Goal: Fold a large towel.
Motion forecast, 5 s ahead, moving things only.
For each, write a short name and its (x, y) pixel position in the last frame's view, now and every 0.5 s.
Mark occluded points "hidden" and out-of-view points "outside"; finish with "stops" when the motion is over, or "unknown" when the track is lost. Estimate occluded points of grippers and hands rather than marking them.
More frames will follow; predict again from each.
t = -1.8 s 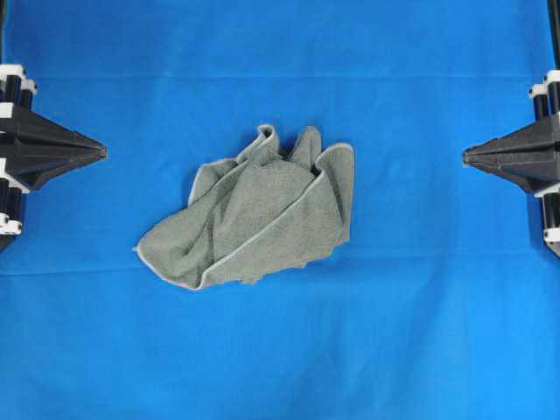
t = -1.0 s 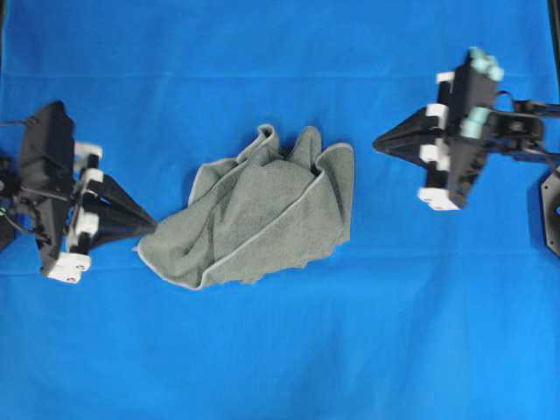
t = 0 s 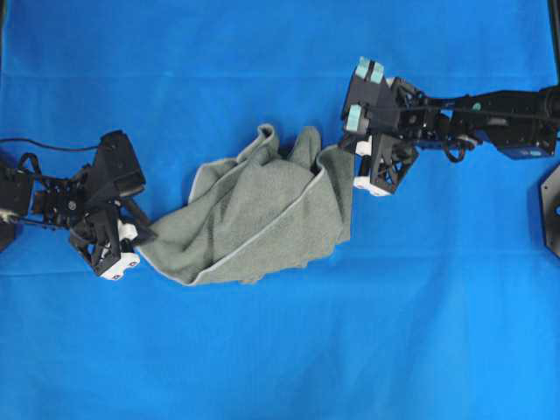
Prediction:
grey towel: (257, 213) (263, 198) (272, 151) (273, 73) (266, 41) (282, 144) (298, 222) (288, 163) (283, 127) (283, 151) (282, 174)
robot's left gripper: (141, 233) (133, 216) (121, 89) outside outside outside outside outside outside (136, 96) (131, 188)
robot's right gripper: (349, 144) (359, 124) (427, 67) outside outside outside outside outside outside (478, 133) (450, 223)

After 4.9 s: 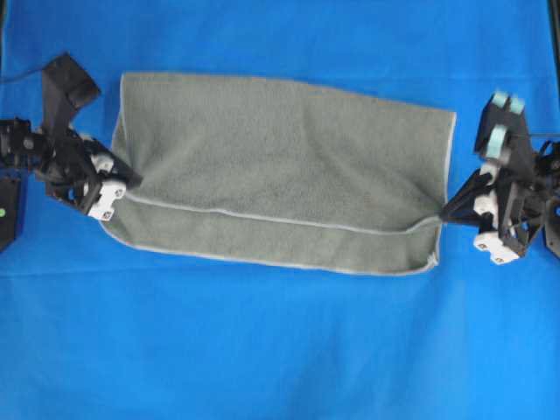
grey towel: (283, 173) (280, 176) (277, 180) (274, 183) (274, 183) (275, 180) (279, 170) (295, 149) (312, 137) (329, 150) (390, 160)
robot's left gripper: (133, 177) (109, 227) (115, 227) (127, 135) (145, 90) (149, 95) (144, 76) (150, 142) (213, 267) (320, 310) (402, 355)
robot's right gripper: (453, 212) (445, 249) (433, 244) (431, 144) (425, 120) (427, 123) (444, 107) (437, 64) outside outside outside

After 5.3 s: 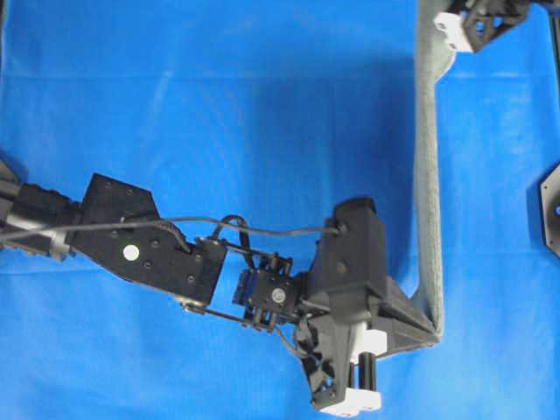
grey towel: (430, 162) (362, 188) (336, 186) (321, 180) (307, 178) (302, 178) (302, 178) (302, 178) (302, 177) (300, 173) (301, 168)
robot's left gripper: (419, 368) (321, 352) (264, 347) (235, 367) (228, 330) (223, 148) (229, 28) outside (256, 1) outside outside
robot's right gripper: outside outside (284, 2) outside outside (369, 23) (399, 22) (388, 22) (376, 27) (381, 27) outside

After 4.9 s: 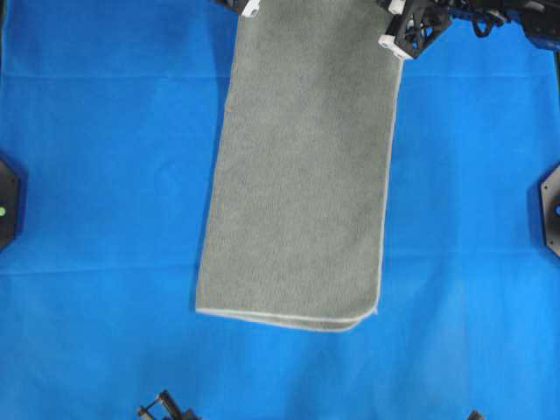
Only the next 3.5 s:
grey towel: (302, 163) (298, 195) (296, 219) (295, 230) (294, 237) stops
robot's left gripper: outside (249, 68) (224, 223) (200, 271) (202, 294) (193, 299) (185, 282) (99, 204)
robot's right gripper: outside (384, 77) (378, 212) (364, 274) (358, 291) (359, 304) (398, 256) (513, 189)

